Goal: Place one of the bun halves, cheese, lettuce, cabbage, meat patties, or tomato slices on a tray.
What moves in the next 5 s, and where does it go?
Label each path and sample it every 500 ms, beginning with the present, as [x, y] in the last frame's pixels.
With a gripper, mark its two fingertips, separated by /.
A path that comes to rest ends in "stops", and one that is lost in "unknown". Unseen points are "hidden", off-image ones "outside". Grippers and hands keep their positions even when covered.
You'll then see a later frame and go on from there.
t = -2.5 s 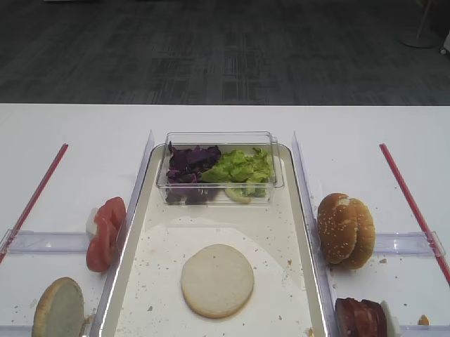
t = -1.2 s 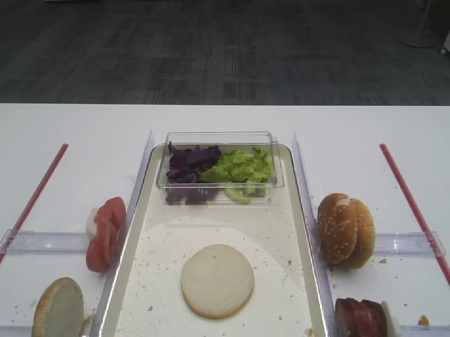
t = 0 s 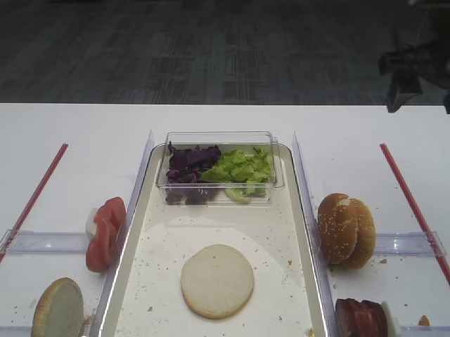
robot's right gripper: [394, 107]/[438, 107] [359, 124]/[395, 124] [355, 134]/[386, 133] [323, 135]/[352, 134] [265, 134]/[293, 129] [232, 149]/[259, 142] [227, 153]/[253, 146] [229, 164]/[253, 158] [231, 163]/[254, 157] [232, 179]/[253, 173] [235, 180]/[248, 177]

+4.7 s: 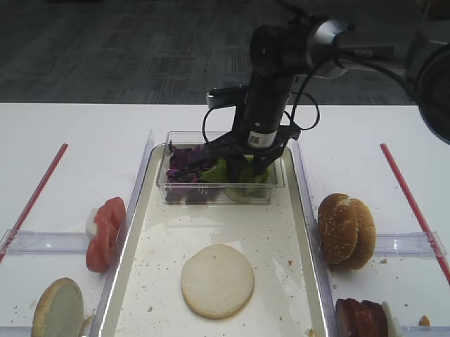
green lettuce leaf: [234, 169] [236, 166] [237, 162] [235, 153] [230, 140] [225, 128] [224, 123] [218, 96] [206, 114] [191, 161] [177, 209]
robot's right gripper: [233, 181]/[252, 176] [239, 179]/[245, 178] [241, 166]/[244, 165] [238, 149]/[241, 148] [237, 119]/[240, 119] [232, 118]/[235, 117] [232, 112]/[235, 111] [225, 74]/[229, 74] [213, 105]/[217, 104] [196, 155]/[201, 154] [183, 199]/[188, 197]

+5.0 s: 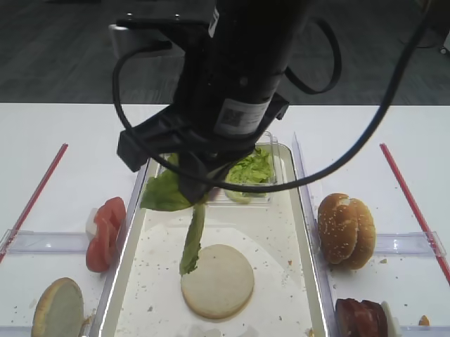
green lettuce leaf: [178, 208] [170, 226] [171, 224] [173, 222] [183, 230] [194, 248] [200, 266] [203, 271] [204, 272] [207, 282] [210, 288]
robot's right gripper: [183, 198]/[188, 196] [174, 217]/[179, 214] [180, 214]/[184, 212] [174, 210]/[178, 208] [190, 226]/[193, 223] [196, 237]/[200, 234] [203, 255]/[206, 252] [206, 256]/[210, 254] [206, 256]/[209, 253] [212, 267]/[216, 264] [221, 277]/[224, 274]

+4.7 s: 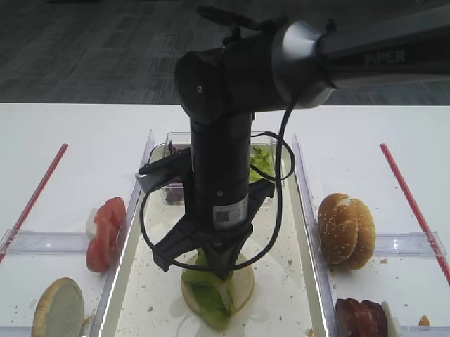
green lettuce leaf: [209, 287] [210, 288] [221, 290] [223, 286] stops
robot's right gripper: [216, 277]/[220, 275] [222, 277]/[226, 273] [218, 280]/[236, 264] [211, 287]/[243, 257] [211, 283]/[246, 248] [183, 251]/[221, 220] [207, 221]/[242, 200] [287, 150]/[323, 142] [354, 131]/[391, 128] [376, 130]/[414, 126] [393, 152]/[433, 148]

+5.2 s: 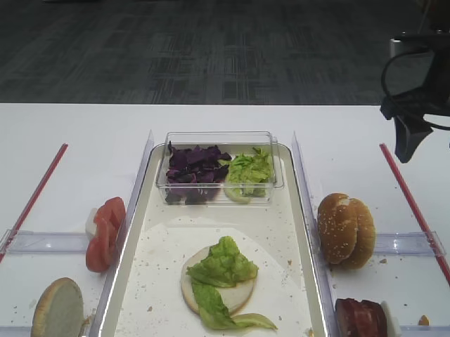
robot's right gripper: [406, 158]/[448, 154] outside outside outside outside outside stops

